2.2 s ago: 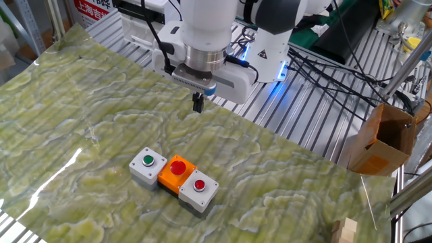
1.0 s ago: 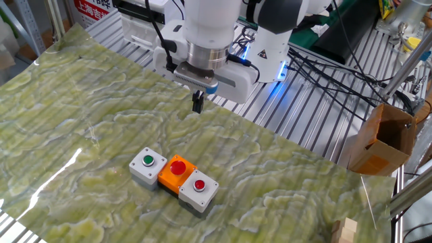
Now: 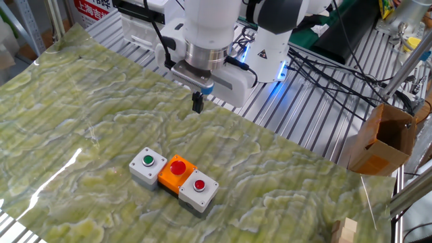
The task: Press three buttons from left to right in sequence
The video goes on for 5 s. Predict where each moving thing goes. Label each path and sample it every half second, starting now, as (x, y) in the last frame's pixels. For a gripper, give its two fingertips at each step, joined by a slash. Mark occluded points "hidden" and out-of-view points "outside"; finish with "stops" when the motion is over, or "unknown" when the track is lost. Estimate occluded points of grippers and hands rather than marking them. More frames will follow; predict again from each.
gripper: (197, 110)/(197, 110) (197, 109)/(197, 109) (181, 113)/(181, 113) (155, 123)/(155, 123) (144, 137)/(144, 137) (144, 137)/(144, 137) (144, 137)/(144, 137) (119, 139)/(151, 153) (117, 149)/(148, 162) (113, 152)/(143, 164) (119, 141)/(149, 152)

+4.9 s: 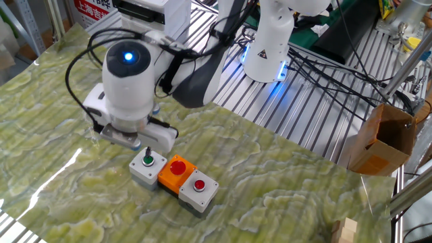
gripper: (116, 143)/(146, 155) (120, 141)/(150, 153) (114, 142)/(145, 154) (116, 146)/(146, 158) (116, 147)/(146, 159) (115, 149)/(145, 160) (120, 140)/(150, 152) (122, 134)/(153, 147) (122, 134)/(153, 147) (122, 134)/(153, 147) (147, 139)/(147, 139)

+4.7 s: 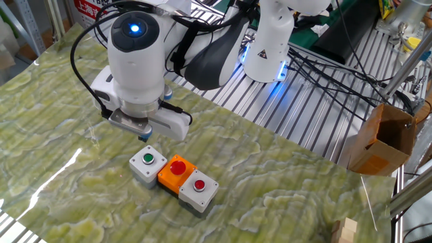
gripper: (122, 134)/(153, 147) (149, 140)/(149, 140) (159, 143)/(159, 143) (181, 151)/(181, 151) (201, 164)/(201, 164) (193, 157)/(193, 157) (186, 156)/(186, 156) (180, 162)/(180, 162) (180, 167)/(180, 167) (176, 170)/(176, 170) (177, 170)/(177, 170)

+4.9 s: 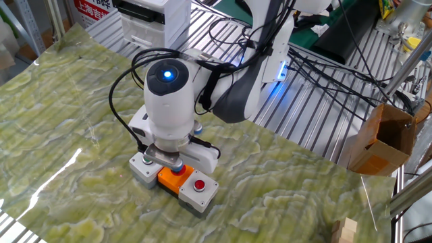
gripper: (176, 171)/(176, 171) (180, 163)/(180, 163) (189, 154)/(189, 154) (197, 157)/(197, 157) (197, 157)/(197, 157) (197, 157)/(197, 157) (185, 154)/(215, 173) (202, 162)/(230, 182) (202, 169)/(230, 189) (201, 172)/(229, 192) (205, 180)/(232, 200)

